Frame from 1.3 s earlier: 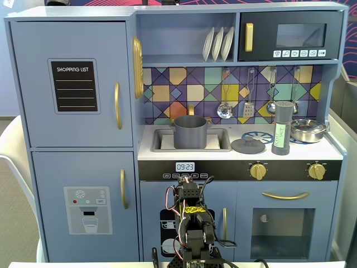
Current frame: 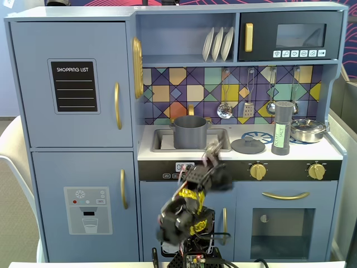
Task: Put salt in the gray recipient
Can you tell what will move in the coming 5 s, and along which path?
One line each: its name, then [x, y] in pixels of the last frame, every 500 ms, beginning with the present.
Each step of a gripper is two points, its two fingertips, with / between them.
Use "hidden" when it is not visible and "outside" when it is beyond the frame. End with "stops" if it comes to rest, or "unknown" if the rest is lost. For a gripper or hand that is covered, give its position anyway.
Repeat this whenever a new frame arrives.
gray salt shaker with green label: [282, 128] [282, 128] [282, 128] [282, 128] [281, 127] [232, 98] [187, 94] [184, 93] [184, 90] [184, 89] [213, 89]
black robot gripper: [225, 174]/[230, 174] [252, 144]/[268, 143] [268, 131]/[288, 130] [277, 125]/[297, 126] [277, 120]/[293, 119] [228, 91]/[241, 101] [194, 86]/[188, 99] [191, 89]/[178, 99] [191, 87]/[178, 96] [190, 86]/[177, 95] [214, 84]/[216, 95]

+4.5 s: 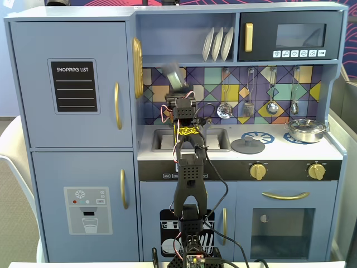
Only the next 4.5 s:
gray salt shaker with green label: [184, 89] [213, 89] [252, 102] [280, 121] [283, 126] stops
black robot gripper: [190, 86]/[177, 95] [214, 84]/[216, 95] [248, 95]/[262, 103] [275, 116]/[292, 117] [277, 122]/[294, 124] [273, 125]/[291, 128] [269, 129]/[288, 131] [234, 155]/[246, 156] [188, 189]/[193, 189] [188, 193]/[192, 193]

